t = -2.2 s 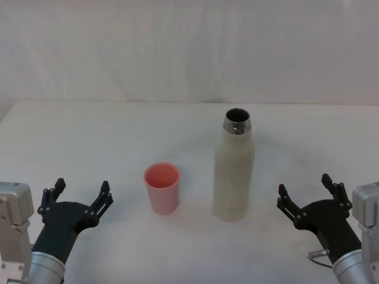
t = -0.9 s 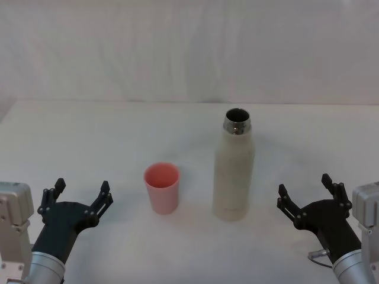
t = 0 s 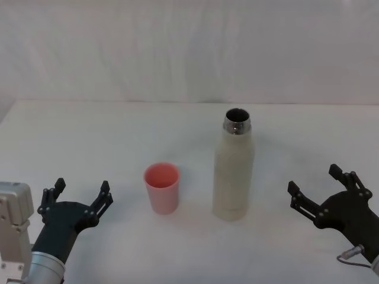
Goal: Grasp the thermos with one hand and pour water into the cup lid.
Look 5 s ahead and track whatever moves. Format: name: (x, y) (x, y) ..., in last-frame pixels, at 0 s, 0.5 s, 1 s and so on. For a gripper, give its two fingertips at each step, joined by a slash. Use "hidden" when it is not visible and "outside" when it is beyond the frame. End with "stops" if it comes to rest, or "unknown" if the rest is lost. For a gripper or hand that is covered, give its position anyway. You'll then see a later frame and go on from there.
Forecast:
robot's right gripper: (292, 184)/(332, 170) (269, 199)/(303, 178) (249, 198)/(281, 178) (236, 190)/(267, 170) (231, 184)/(263, 165) (226, 179)/(257, 161) (221, 175)/(253, 158) (218, 171)/(251, 154) (217, 169)/(249, 152) (214, 167)/(246, 150) (213, 165)/(245, 148)

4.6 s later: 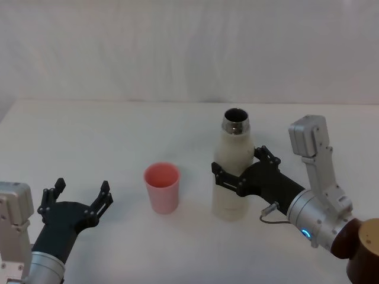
cream thermos bottle: (233, 166) (233, 166) (232, 166) (234, 166) (241, 157) (244, 146) (238, 143) (229, 143) (227, 143) (225, 144) (222, 145)
robot's right gripper: (214, 166)/(246, 149) (212, 165)/(244, 148) (212, 164)/(243, 148) (213, 164)/(243, 148) (221, 156)/(253, 139) (223, 145)/(254, 119) (213, 147)/(238, 116) (206, 153)/(227, 119) (202, 156)/(217, 122) (203, 160)/(215, 126) (203, 162)/(213, 128)

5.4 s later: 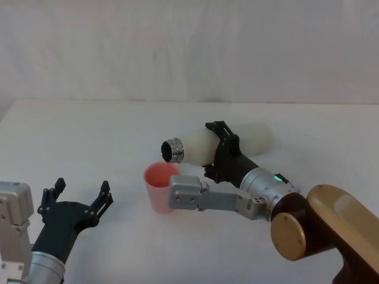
cream thermos bottle: (219, 144) (220, 144) (220, 144) (219, 143) (219, 142) (219, 140) (219, 139) (218, 139) stops
robot's right gripper: (201, 162)/(209, 128) (202, 162)/(208, 129) (204, 163)/(209, 130) (203, 162)/(207, 130) (203, 162)/(206, 129) (204, 160)/(205, 128) (203, 159)/(204, 127) (203, 159)/(204, 127) (202, 158)/(202, 126) stops

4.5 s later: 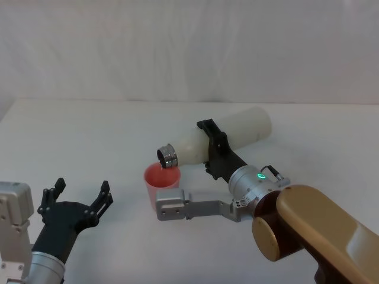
cream thermos bottle: (216, 137) (216, 137) (216, 137) (216, 137) (217, 137) (218, 136) (219, 134) (232, 131) (245, 142) (242, 145) (237, 146)
robot's right gripper: (201, 158)/(201, 126) (201, 157)/(200, 126) (201, 158)/(200, 126) (202, 158)/(201, 127) (203, 158)/(202, 126) (203, 158)/(202, 126) (203, 154)/(205, 122) (211, 149)/(221, 115) (222, 148)/(248, 116) (220, 147)/(254, 123) (216, 146)/(249, 128)

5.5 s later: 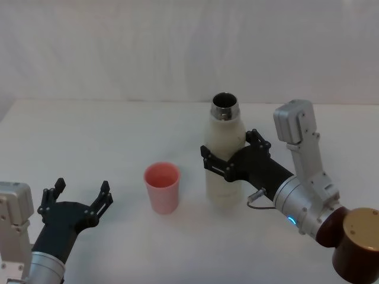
cream thermos bottle: (225, 151) (224, 155) (225, 158) (225, 160) stops
robot's right gripper: (204, 149)/(237, 132) (203, 152)/(235, 136) (204, 154)/(237, 140) (206, 156)/(237, 142) (207, 157)/(238, 143) (207, 157)/(238, 144) (206, 158)/(239, 144) (206, 158)/(239, 144) (208, 160)/(241, 146) (215, 163)/(248, 148) (229, 171)/(264, 154)

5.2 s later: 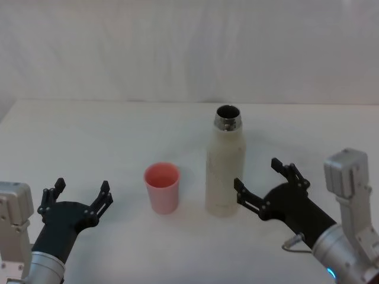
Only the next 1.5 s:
robot's right gripper: (238, 182)/(274, 165) (247, 211)/(283, 192) (248, 215)/(284, 196) (247, 214)/(284, 196)

